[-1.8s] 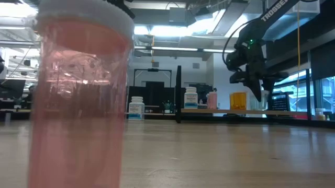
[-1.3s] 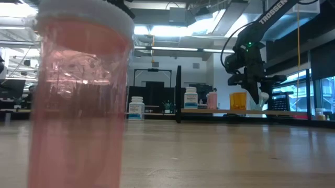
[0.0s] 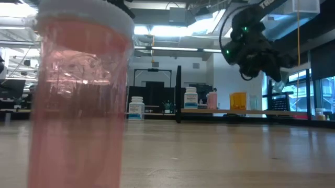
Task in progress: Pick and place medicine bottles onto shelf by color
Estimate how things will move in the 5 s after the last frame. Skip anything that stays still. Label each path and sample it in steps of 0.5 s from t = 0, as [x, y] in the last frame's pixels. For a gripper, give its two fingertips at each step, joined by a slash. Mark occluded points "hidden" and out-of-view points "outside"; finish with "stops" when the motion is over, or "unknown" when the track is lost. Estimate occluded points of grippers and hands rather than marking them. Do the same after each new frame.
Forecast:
translucent green pill bottle: [281, 82] [269, 76] [285, 92] [295, 109] [293, 112] [293, 111] [293, 113] [293, 114] [292, 115] [290, 116] [289, 116]
robot's right gripper: [280, 82]/[287, 83] [266, 78]/[273, 82] [284, 95]/[292, 98] [294, 113]/[300, 115] [293, 115]/[298, 117] [293, 114]/[298, 117] [294, 116]/[297, 117] [299, 110]/[305, 113] [301, 97]/[307, 101] [271, 74]/[276, 78] [270, 67]/[286, 72]

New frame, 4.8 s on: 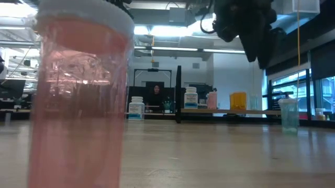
translucent green pill bottle: [289, 116] [289, 116] [288, 116] [287, 116] [287, 116] [286, 111] [286, 93] [278, 84] [264, 84] [261, 91] [258, 97]
robot's left gripper: [133, 21]/[131, 6] [135, 12]/outside stops
robot's right gripper: [252, 63]/[263, 70] [280, 79]/[297, 82] [286, 105]/[301, 105] [282, 107]/[297, 107] [280, 107]/[292, 107] [281, 107]/[290, 107] [283, 84]/[290, 85] [272, 77]/[279, 78] [261, 78]/[268, 79] [256, 91]/[261, 91] [257, 94]/[263, 94]

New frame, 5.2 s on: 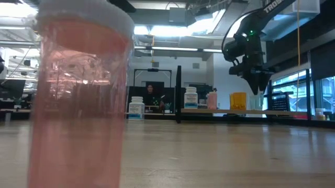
robot's left gripper: [135, 13]/outside [135, 13]/outside [135, 13]/outside [135, 13]/outside [135, 13]/outside [135, 13]/outside [135, 13]/outside [135, 13]/outside [134, 15]/outside [131, 20]/[124, 3] [101, 39]/[101, 19]
robot's right gripper: [256, 95]/[262, 94] [255, 95]/[261, 94] [256, 95]/[261, 94] [255, 95]/[261, 94] [256, 94]/[262, 94] [257, 96]/[263, 96] [255, 96]/[260, 96] [252, 96]/[261, 96] [254, 94]/[263, 94] [250, 75]/[259, 77] [216, 28]/[219, 34]

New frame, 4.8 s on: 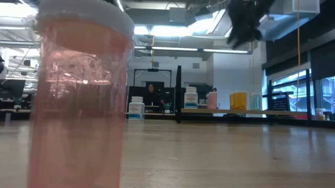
robot's left gripper: [120, 30]/[116, 13] [73, 42]/[82, 23] [72, 40]/[82, 21] [115, 45]/[114, 31] [135, 73]/[133, 68] [132, 92]/[132, 90] [134, 91]/[132, 93] [141, 88]/[140, 92] [143, 88]/[144, 91] [139, 88]/[141, 91] [140, 90]/[137, 90]
robot's right gripper: [228, 45]/[233, 50] [210, 14]/[210, 21] [210, 13]/[209, 20] [210, 14]/[210, 20] [210, 14]/[209, 20] [209, 13]/[210, 21] [209, 17]/[212, 24] stops

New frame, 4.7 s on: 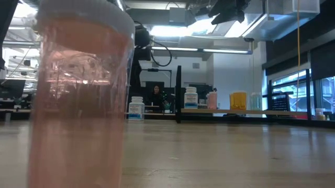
white melatonin bottle: [137, 109] [137, 109] [137, 109] [137, 109] [137, 109] [137, 109] [136, 109] [133, 104] [134, 90] [135, 85] [136, 82]
robot's left gripper: [140, 90]/[137, 91] [140, 90]/[137, 88] [140, 95]/[137, 94] [141, 99]/[138, 99] [141, 100]/[137, 101] [140, 102]/[137, 104] [139, 103]/[137, 104] [134, 102]/[132, 102] [135, 86]/[136, 84] [140, 79]/[140, 74] [138, 77]/[138, 71]
robot's right gripper: [209, 17]/[212, 24] [209, 17]/[212, 24] [209, 17]/[212, 24] [209, 17]/[212, 24] [209, 17]/[212, 24] [209, 17]/[212, 24] [209, 17]/[212, 24] [209, 17]/[212, 24] [209, 17]/[212, 24] [217, 9]/[214, 19] [234, 6]/[227, 19]

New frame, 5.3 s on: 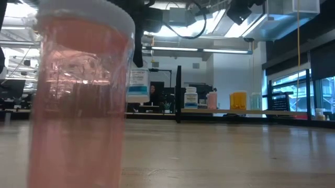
white melatonin bottle: [137, 81] [137, 93] [140, 95] [142, 99] [143, 103] [145, 105] stops
robot's left gripper: [139, 76]/[140, 71] [140, 87]/[143, 82] [141, 90]/[145, 86] [148, 88]/[153, 84] [145, 96]/[150, 94] [145, 99]/[151, 97] [144, 99]/[151, 97] [146, 98]/[155, 96] [146, 91]/[159, 88] [142, 69]/[154, 65] [132, 50]/[139, 40]

